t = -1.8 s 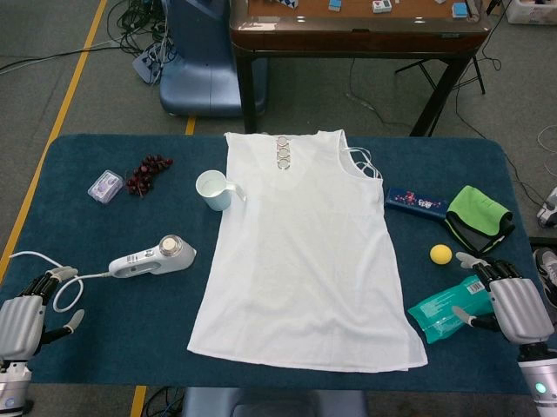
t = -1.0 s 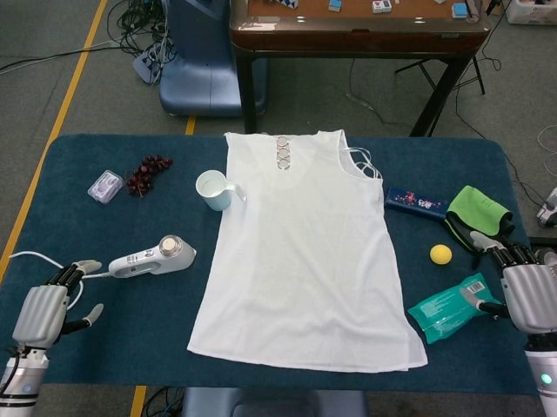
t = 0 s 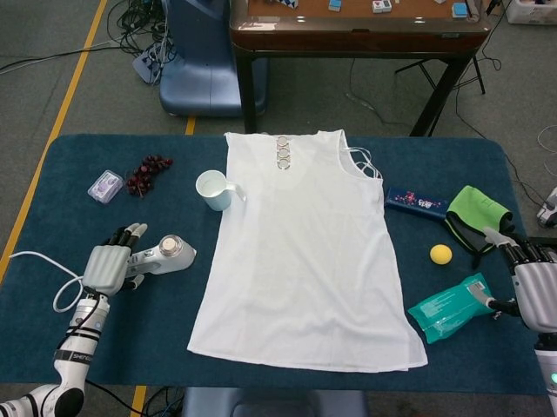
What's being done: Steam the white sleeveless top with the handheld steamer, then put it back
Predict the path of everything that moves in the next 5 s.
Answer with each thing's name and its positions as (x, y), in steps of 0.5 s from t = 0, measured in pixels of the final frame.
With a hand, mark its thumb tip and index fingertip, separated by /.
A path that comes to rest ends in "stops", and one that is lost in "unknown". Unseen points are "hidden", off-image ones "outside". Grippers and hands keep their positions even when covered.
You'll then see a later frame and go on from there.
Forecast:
white handheld steamer: (156, 258) (156, 258) (156, 257) (156, 255) (156, 254) (158, 253) (169, 256) (188, 260) (208, 262) (221, 266) (232, 267)
left robot hand: (143, 276)/(146, 226) (135, 275)/(140, 232) (137, 268)/(139, 234) (147, 263)/(144, 242) (150, 263)/(147, 244) (151, 263)/(150, 244) (160, 266)/(162, 246) (176, 269)/(180, 247) (196, 267)/(202, 247) (213, 270)/(219, 249) (225, 271)/(232, 251)
right robot hand: (469, 286)/(484, 228) (473, 289)/(487, 231) (473, 289)/(485, 232) (473, 290)/(486, 233) (473, 291)/(485, 234) (469, 294)/(480, 236) (442, 299)/(443, 243) (383, 313)/(374, 263) (334, 341)/(325, 295) (337, 353)/(322, 315) (339, 356)/(324, 319)

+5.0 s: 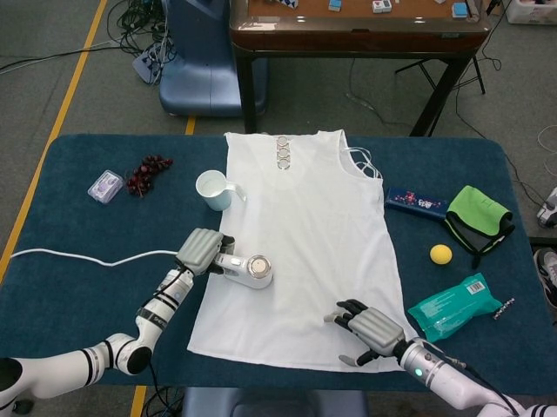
white handheld steamer: (232, 267) (234, 265) (220, 265) (240, 274) (242, 262) (243, 263) (255, 274) (256, 274) (252, 269) (250, 267) (242, 266)
left robot hand: (225, 271)/(232, 251) (227, 268)/(234, 249) (214, 269)/(220, 249) (232, 277)/(240, 257) (236, 265)/(242, 246) (237, 267)/(244, 248) (248, 277)/(256, 258) (250, 277)/(258, 258) (247, 273)/(254, 253) (245, 271)/(251, 252) (237, 270)/(244, 251)
right robot hand: (339, 356)/(324, 319) (340, 361)/(324, 323) (339, 362)/(324, 324) (340, 363)/(324, 325) (340, 364)/(325, 326) (340, 365)/(324, 327) (340, 367)/(324, 330) (340, 368)/(323, 330) (340, 368)/(324, 325) (341, 369)/(326, 318) (340, 370)/(325, 319)

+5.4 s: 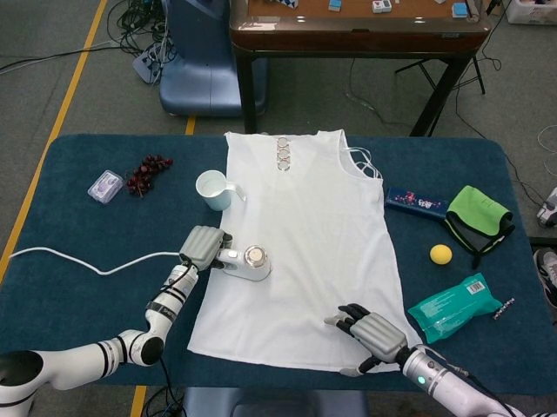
white handheld steamer: (230, 262) (247, 266) (244, 265) (237, 263) (252, 268) (215, 248) (168, 248) (159, 252) (159, 256) (155, 260) (155, 260)
left robot hand: (225, 266)/(231, 247) (242, 269)/(248, 250) (239, 268)/(244, 250) (231, 268)/(237, 248) (247, 270)/(253, 251) (209, 255)/(213, 233) (162, 256)/(163, 235) (150, 261)/(153, 238) (148, 265)/(157, 232) (142, 272)/(145, 218) (136, 274)/(132, 220)
right robot hand: (340, 371)/(325, 321) (343, 371)/(327, 321) (341, 369)/(326, 318) (339, 367)/(323, 317) (341, 367)/(326, 315) (339, 357)/(324, 302) (343, 357)/(327, 301) (345, 358)/(329, 301) (346, 356)/(331, 299) (347, 353)/(333, 295) (355, 343)/(343, 284)

